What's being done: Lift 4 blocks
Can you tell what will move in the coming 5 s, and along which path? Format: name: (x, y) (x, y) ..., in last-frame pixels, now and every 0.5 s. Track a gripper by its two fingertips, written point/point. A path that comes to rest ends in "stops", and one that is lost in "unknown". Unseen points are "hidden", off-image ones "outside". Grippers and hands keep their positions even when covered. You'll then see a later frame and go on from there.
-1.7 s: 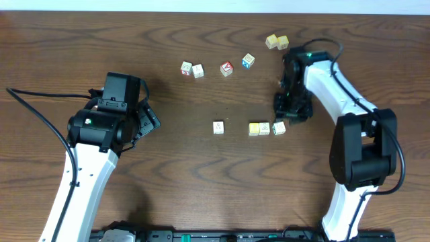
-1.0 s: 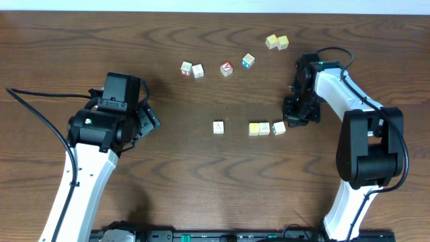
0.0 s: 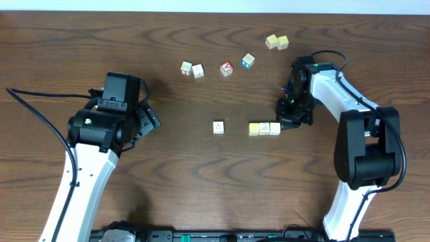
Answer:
robot's left gripper: (117, 134)/(146, 118) (117, 134)/(146, 118) (117, 134)/(146, 118) (117, 134)/(146, 118) (117, 134)/(146, 118) (117, 134)/(146, 118) (117, 134)/(146, 118) (117, 134)/(146, 118) (134, 129)/(160, 112) (157, 129)/(174, 123) (136, 127)/(157, 118)
robot's right gripper: (281, 128)/(281, 128) (280, 127)/(280, 127) (280, 126)/(280, 126) (280, 125)/(280, 125) (279, 125)/(279, 125) (283, 123)/(286, 123) (313, 99)/(343, 110) (324, 98)/(353, 112) stops

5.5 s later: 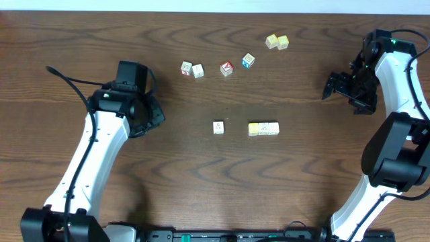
white letter block: (218, 128) (218, 128) (218, 128) (218, 128) (219, 128) (219, 127) (220, 127) (222, 126) (227, 126) (232, 125) (233, 124)
robot's left gripper: (150, 121)/(152, 120) (175, 135)/(176, 135) (191, 128)/(192, 127) (198, 127)/(199, 126) (205, 129)/(206, 129) (212, 131)/(213, 131) (213, 132)/(214, 131) (215, 129)/(216, 128) (221, 125)/(221, 125) (223, 124)/(224, 124) (219, 118)/(220, 118)

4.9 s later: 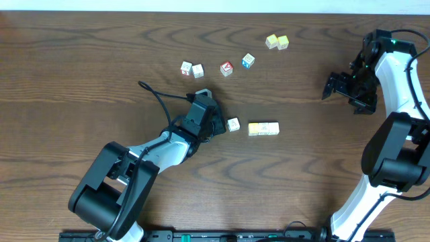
robot's left gripper: (219, 118)/(220, 118) (226, 117)/(227, 116) (226, 116)/(227, 116) (227, 117)/(228, 117) (229, 120)/(230, 120) (232, 123)/(233, 123) (226, 114)/(227, 114) (229, 104)/(229, 104) (225, 97)/(226, 97) (228, 98)/(229, 98) (233, 111)/(234, 111)

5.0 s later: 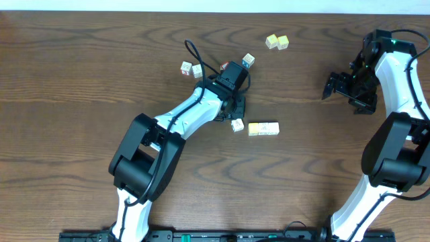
robot's left gripper: (233, 111)/(234, 111) (238, 114)/(240, 114) (239, 118)/(239, 118) (240, 119)/(241, 119) (212, 117)/(212, 117) (231, 130)/(232, 130) (234, 128)/(235, 128) (233, 131)/(234, 131) (236, 130)/(237, 130) (237, 131)/(238, 131) (227, 127)/(228, 126)

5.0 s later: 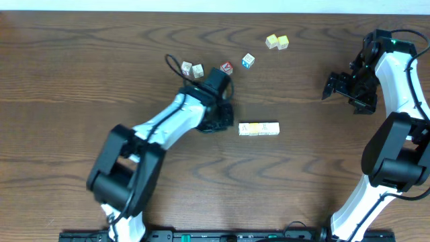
robot's left gripper: (225, 126)/(226, 125) (162, 125)/(186, 118) (155, 128)/(180, 120) (161, 127)/(182, 121) (172, 120)/(185, 115) (202, 126)/(203, 126) (217, 124)/(218, 124) (222, 128)/(222, 128) (225, 128)/(226, 127) (227, 128)/(228, 128) (231, 128)/(232, 128)
robot's right gripper: (324, 98)/(353, 112) (324, 98)/(353, 112) (316, 96)/(344, 111) (297, 95)/(315, 107) (287, 113)/(288, 113) (296, 122)/(296, 122) (294, 128)/(294, 128) (289, 127)/(289, 127) (286, 130)/(286, 130) (280, 130)/(280, 130) (280, 130)/(280, 130)

